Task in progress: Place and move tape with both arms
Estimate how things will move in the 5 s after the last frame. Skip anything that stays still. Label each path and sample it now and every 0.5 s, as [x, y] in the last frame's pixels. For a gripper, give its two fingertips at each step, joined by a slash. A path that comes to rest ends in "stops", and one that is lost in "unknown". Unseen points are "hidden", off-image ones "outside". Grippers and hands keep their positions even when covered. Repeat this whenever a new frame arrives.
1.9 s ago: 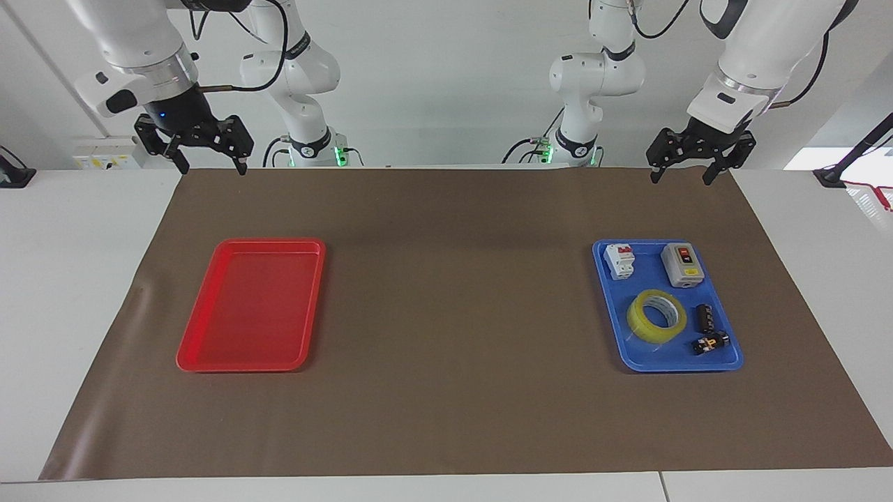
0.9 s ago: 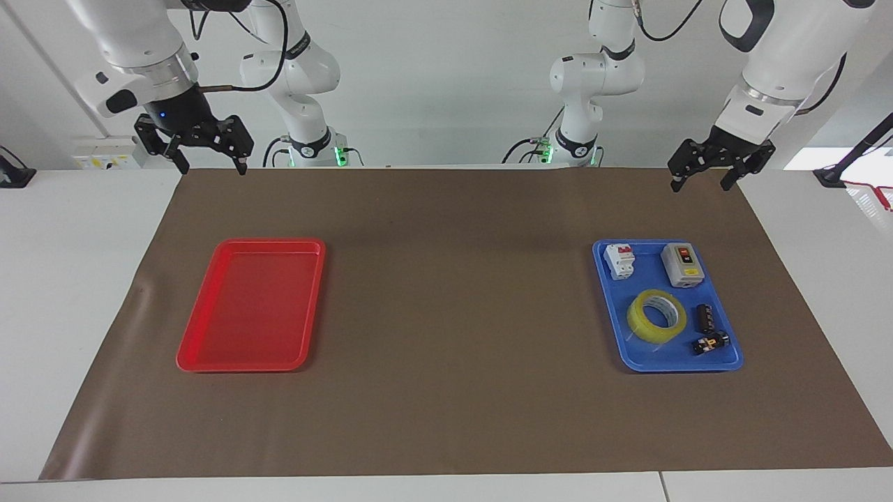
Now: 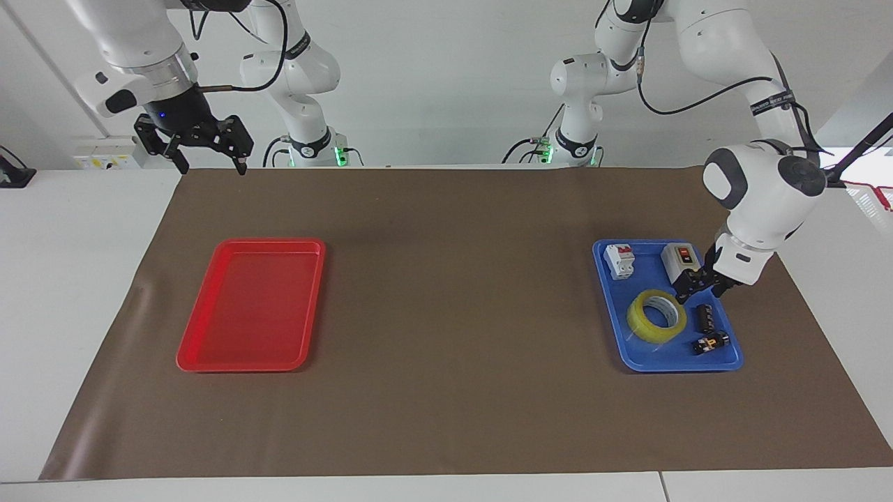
yellow tape roll: [657, 315] [657, 315] [655, 314] [653, 312] [617, 295] [489, 288] [465, 295] [458, 303] stops
robot's left gripper: [681, 301]/[715, 295] [668, 308]/[695, 302] [664, 312]/[687, 306] [668, 310]/[675, 308] [649, 288]/[657, 285] [498, 280]/[506, 276] [467, 296]/[475, 292] [465, 299]/[482, 291] [538, 285]/[575, 268] [639, 207]/[684, 201] [656, 183]/[702, 179]
robot's right gripper: [187, 170]/[240, 171] [186, 170]/[240, 171] [186, 170]/[240, 171] [186, 170]/[240, 171] [186, 170]/[240, 171] [186, 170]/[240, 171] [186, 170]/[240, 171] [189, 172]/[242, 172] [255, 204]/[307, 198] [371, 269]/[415, 265] [416, 309]/[456, 304]

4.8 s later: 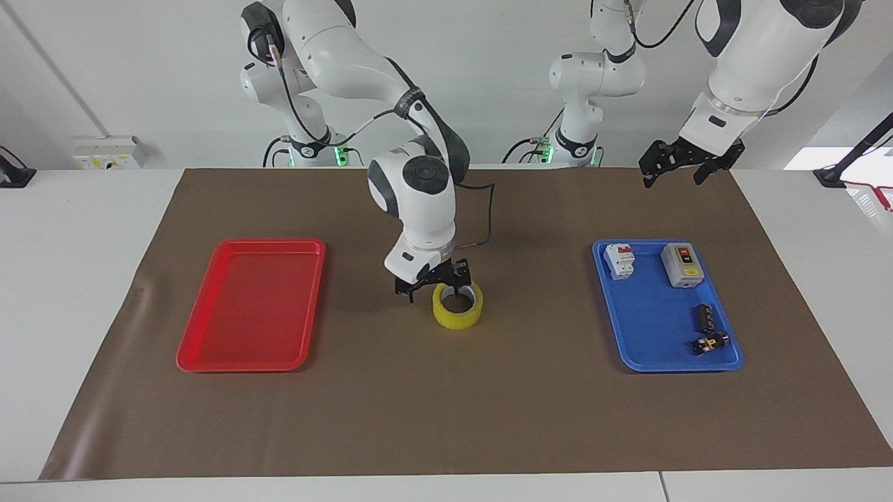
yellow tape roll: [458, 303] [458, 303] [458, 303] [448, 296] [385, 290] [293, 287] [259, 288] stops
robot's right gripper: [412, 299]/[452, 294] [416, 313]/[454, 304] [423, 315]/[450, 307] [429, 309]/[437, 306] [341, 296]/[351, 294] [237, 295]/[247, 292] [237, 300]/[247, 297] [239, 304]/[248, 301] [238, 305]/[247, 303] [209, 303]/[249, 293] [171, 210]/[224, 212]

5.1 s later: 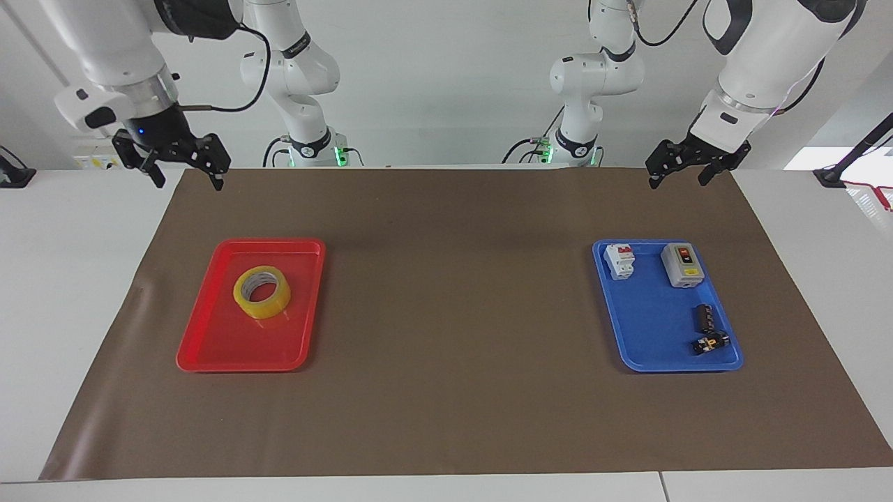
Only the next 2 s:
robot's right gripper: [163, 186]/[217, 189] [150, 161]/[204, 166] [170, 165]/[224, 171] stops

